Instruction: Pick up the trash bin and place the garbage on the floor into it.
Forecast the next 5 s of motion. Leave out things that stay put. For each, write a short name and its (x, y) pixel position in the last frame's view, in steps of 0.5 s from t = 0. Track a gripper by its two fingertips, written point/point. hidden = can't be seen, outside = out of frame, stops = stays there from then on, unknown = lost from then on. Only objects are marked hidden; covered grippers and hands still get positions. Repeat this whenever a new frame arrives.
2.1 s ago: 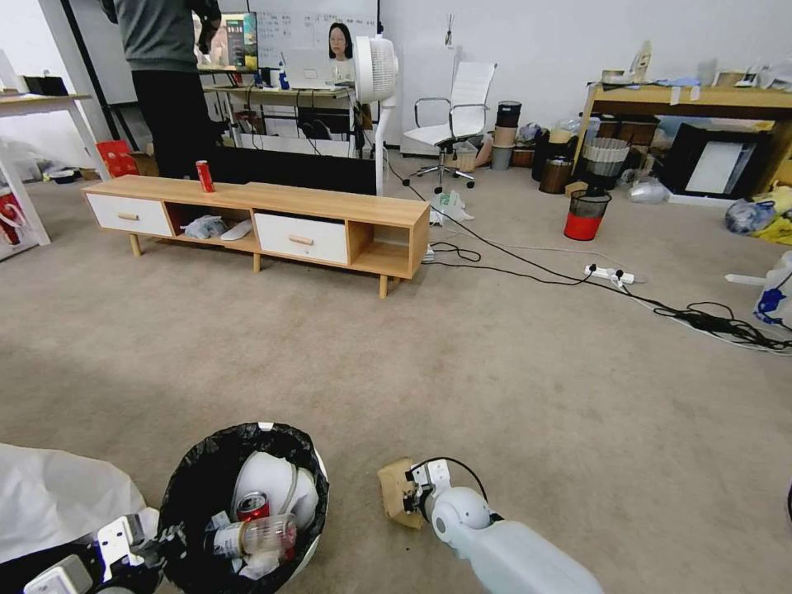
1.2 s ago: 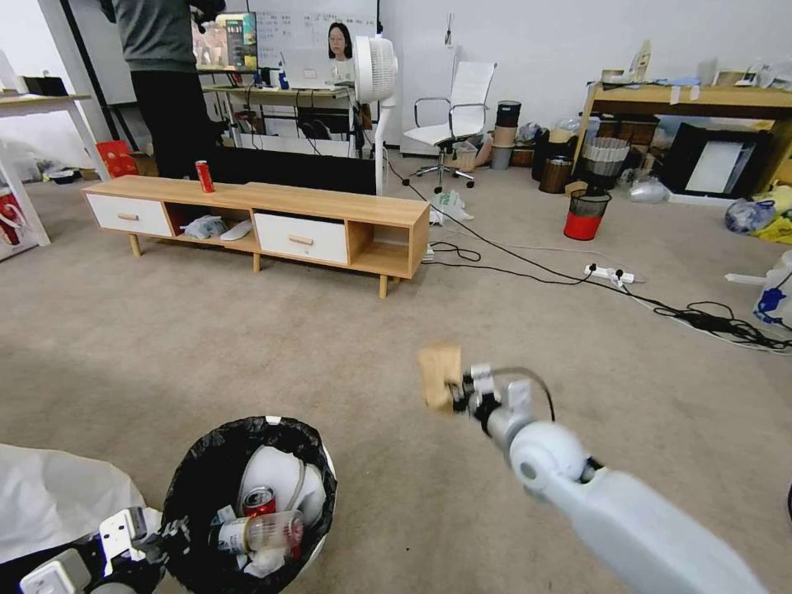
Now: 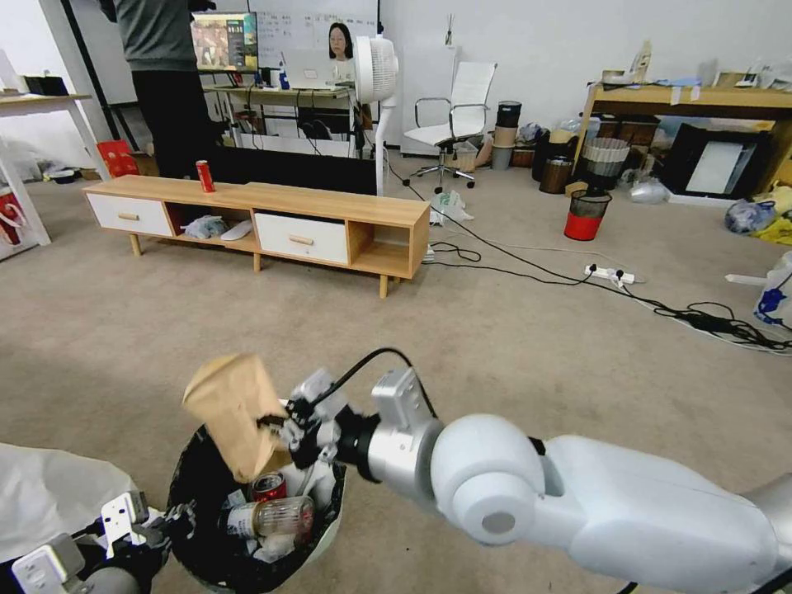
brown paper bag: (240, 417) (241, 468) (269, 467) (268, 470) (259, 480) (263, 483) (274, 479) (282, 478) (284, 481) (267, 471) (250, 461)
robot's right gripper: (268, 409)/(267, 409) (266, 468)/(266, 468) (296, 470)/(296, 470) (300, 459)/(288, 470) (308, 438)/(266, 478) (319, 432)/(268, 481) (330, 431)/(280, 475) (340, 439)/(292, 479) (329, 445)/(282, 482) (329, 439)/(280, 480) (311, 421)/(259, 458)

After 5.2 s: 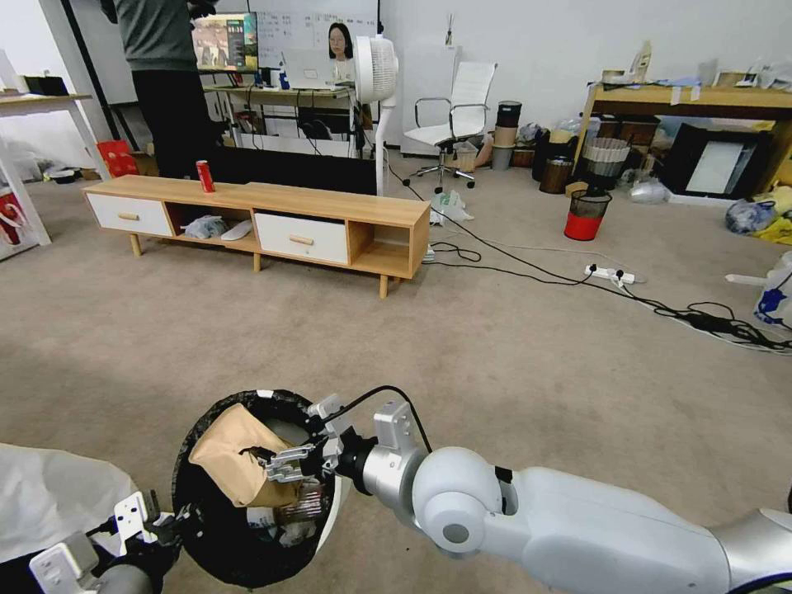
brown paper bag: (244, 457) (245, 463) (257, 479) (268, 487) (275, 492) (283, 497) (285, 499) (279, 496) (276, 498) (280, 503) (283, 503)
trash bin with black liner: (257, 489) (260, 496) (269, 509) (272, 510) (271, 505) (269, 500) (266, 494) (259, 486) (257, 484) (266, 488) (269, 488)
robot's right gripper: (305, 420)/(252, 455) (305, 434)/(254, 467) (313, 448)/(264, 479) (328, 454)/(279, 487) (346, 465)/(298, 499) (353, 475)/(305, 510) (350, 464)/(299, 499) (341, 454)/(289, 489) (327, 442)/(274, 479) (347, 446)/(296, 482) (368, 447)/(318, 482)

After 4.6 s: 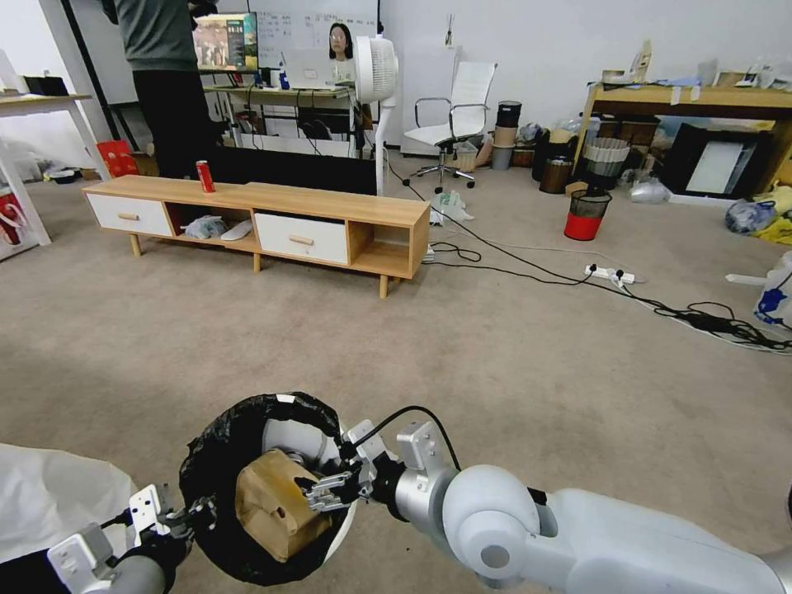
brown paper bag: (282, 504) (283, 502) (283, 504) (278, 509) (272, 515) (266, 521) (273, 521) (278, 524) (278, 529) (276, 533) (275, 525)
trash bin with black liner: (269, 489) (269, 488) (269, 489) (263, 493) (257, 498) (251, 502) (257, 500) (263, 502) (265, 508) (265, 514) (263, 506)
robot's left gripper: (217, 490)/(218, 490) (219, 490)/(219, 490) (218, 492)/(218, 492) (214, 496)/(214, 496) (201, 505)/(202, 505) (196, 513)/(196, 513) (200, 509)/(201, 509) (206, 512)/(207, 511) (205, 516)/(205, 516) (203, 518)/(204, 518) (200, 509)/(200, 509)
robot's right gripper: (350, 447)/(299, 483) (371, 447)/(322, 481) (375, 437)/(325, 471) (393, 358)/(340, 382) (488, 223)/(431, 229) (589, 195)/(527, 202) (669, 215)/(595, 222) (698, 310)/(608, 320) (672, 364)/(588, 371) (664, 376)/(583, 380) (666, 373)/(586, 375)

